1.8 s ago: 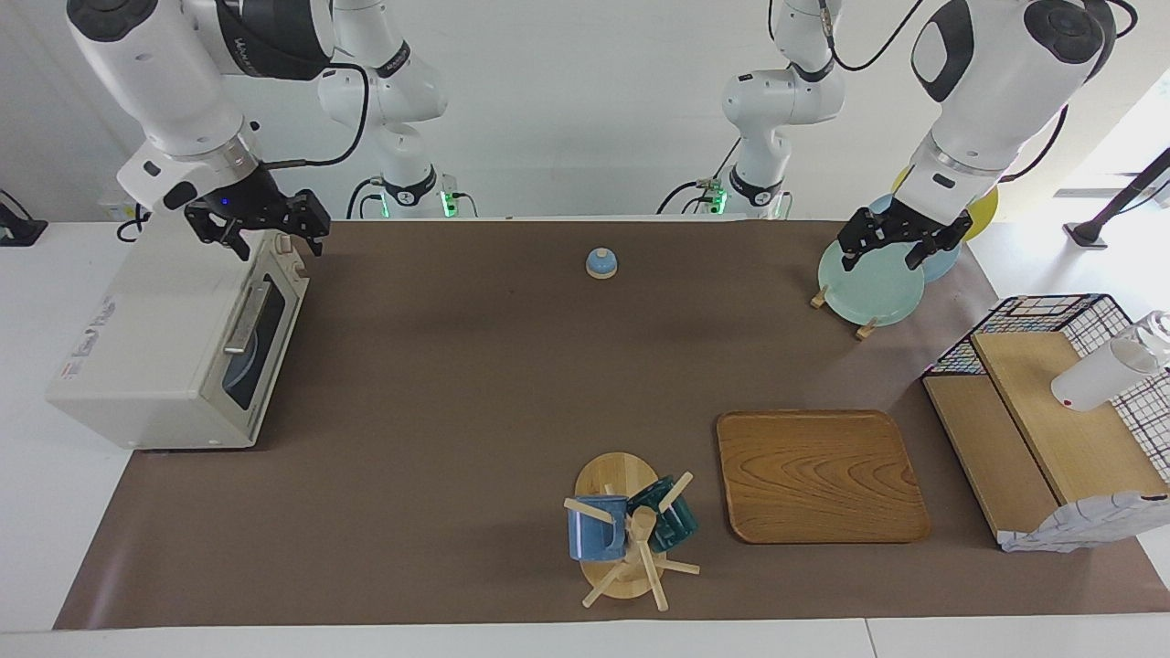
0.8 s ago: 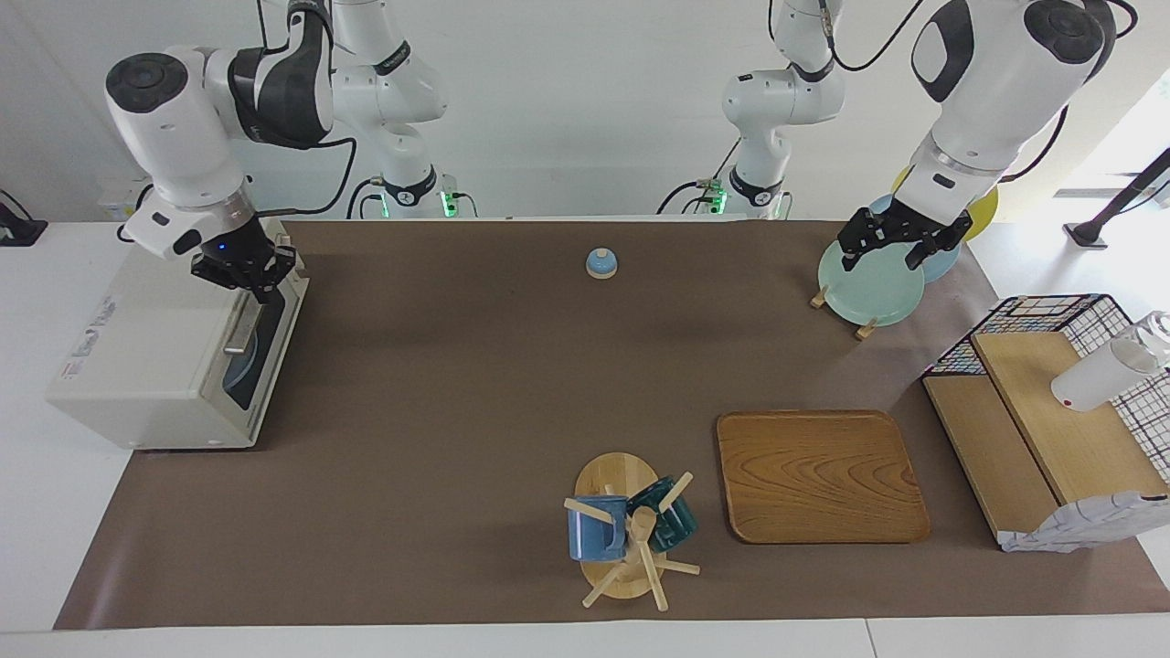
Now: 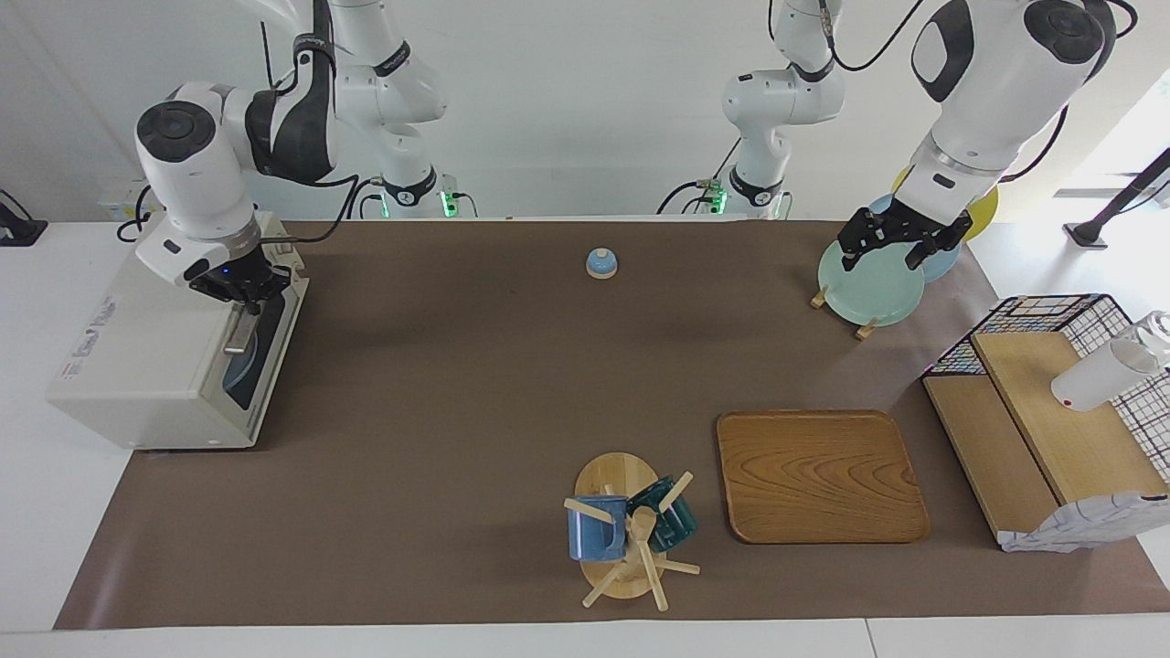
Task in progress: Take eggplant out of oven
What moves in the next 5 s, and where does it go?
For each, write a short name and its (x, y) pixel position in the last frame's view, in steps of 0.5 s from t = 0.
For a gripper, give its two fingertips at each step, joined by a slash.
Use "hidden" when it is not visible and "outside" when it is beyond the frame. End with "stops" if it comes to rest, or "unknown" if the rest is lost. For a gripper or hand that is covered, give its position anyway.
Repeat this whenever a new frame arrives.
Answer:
toaster oven door: (261, 349) (262, 349) (272, 350) (299, 355) (317, 365) stops
light blue plate: (238, 356) (238, 356) (238, 356) (241, 356) (251, 357) (257, 358) (258, 358) (258, 358) (259, 360) (301, 365) (452, 335)
dark purple eggplant: hidden hidden hidden (216, 361) (233, 362) (240, 362) (241, 362) (241, 362) (249, 362) (287, 370) (440, 341)
robot's right gripper: (253, 310)/(254, 310) (251, 314)/(251, 314) (276, 320)/(276, 320) (343, 351)/(344, 351) (369, 373)/(369, 373) (376, 374)/(376, 374) (332, 346)/(354, 345) (303, 355)/(324, 353) (311, 353)/(316, 352) (343, 348)/(344, 348) (506, 320)/(507, 320)

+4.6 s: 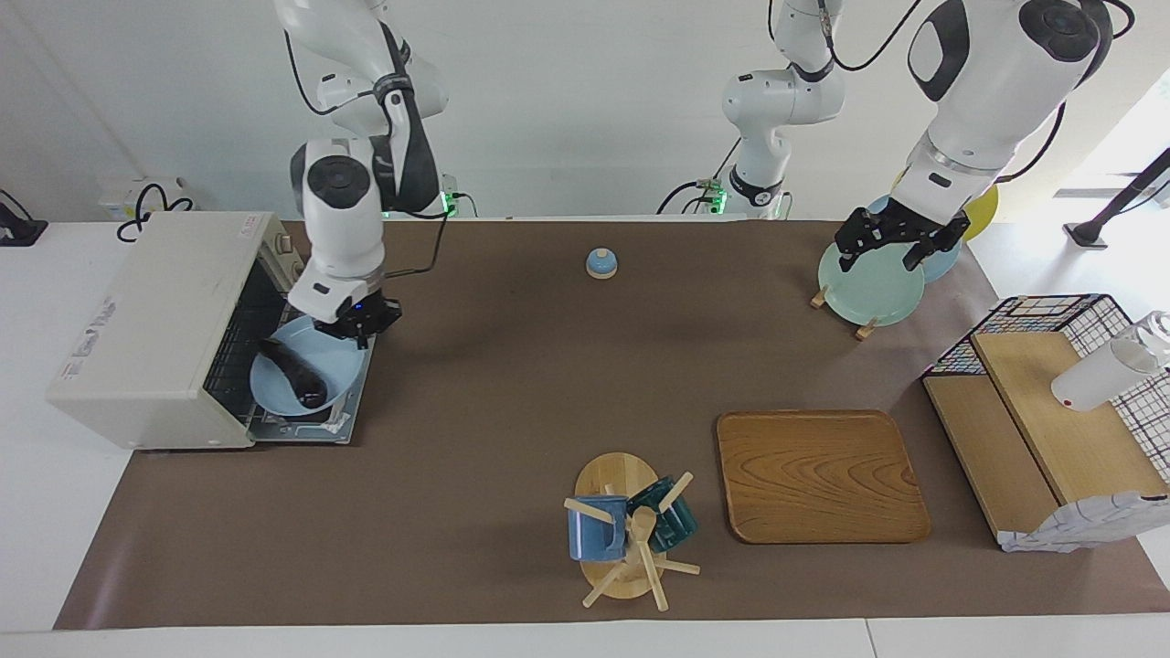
toaster oven door: (320, 369) (320, 369) (320, 369) (320, 369) (320, 369) (320, 369) (320, 369) (319, 368) (313, 364) (276, 349) (261, 349)
light blue plate: (307, 366) (472, 331) (538, 339) (592, 352) stops
dark purple eggplant: (292, 371) (461, 336) (526, 344) (579, 356) (581, 356) (581, 356) (581, 356) (581, 356) (581, 356) (582, 357) (593, 361)
robot's left gripper: (848, 267)/(907, 265) (849, 267)/(909, 265) (865, 271)/(924, 267) (871, 272)/(930, 268) (867, 275)/(926, 271) (772, 301)/(826, 292) (646, 333)/(695, 324) (584, 371)/(629, 360) (570, 376)/(607, 367) (568, 372)/(592, 367) (579, 375)/(597, 370)
robot's right gripper: (359, 346)/(361, 346) (526, 316)/(527, 316) (624, 341)/(625, 341) (640, 344)/(642, 344) (596, 327)/(616, 327) (449, 355)/(449, 355) (392, 370)/(393, 370) (375, 372)/(375, 372) (365, 367)/(366, 367) (282, 327)/(283, 327) (254, 308)/(265, 307)

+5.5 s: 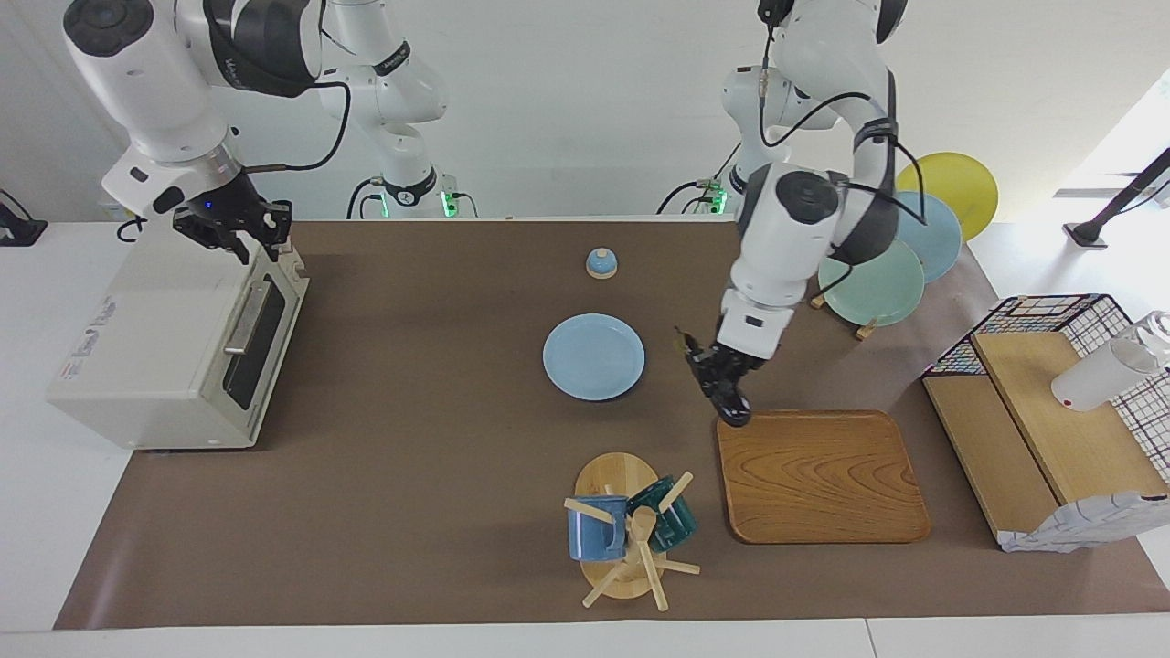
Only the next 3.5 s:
dark purple eggplant: (717, 382) (832, 448) (846, 477) (834, 479) stops
robot's left gripper: (707, 395)/(727, 388) (841, 449)/(863, 445) (836, 492)/(858, 489) (823, 486)/(862, 482) (861, 429)/(916, 422) (890, 275)/(951, 268) (859, 242)/(917, 235) (867, 241)/(926, 234)
robot's right gripper: (247, 259)/(273, 257) (244, 264)/(310, 257) (256, 259)/(323, 253) (258, 259)/(324, 253) (247, 257)/(313, 252) stops

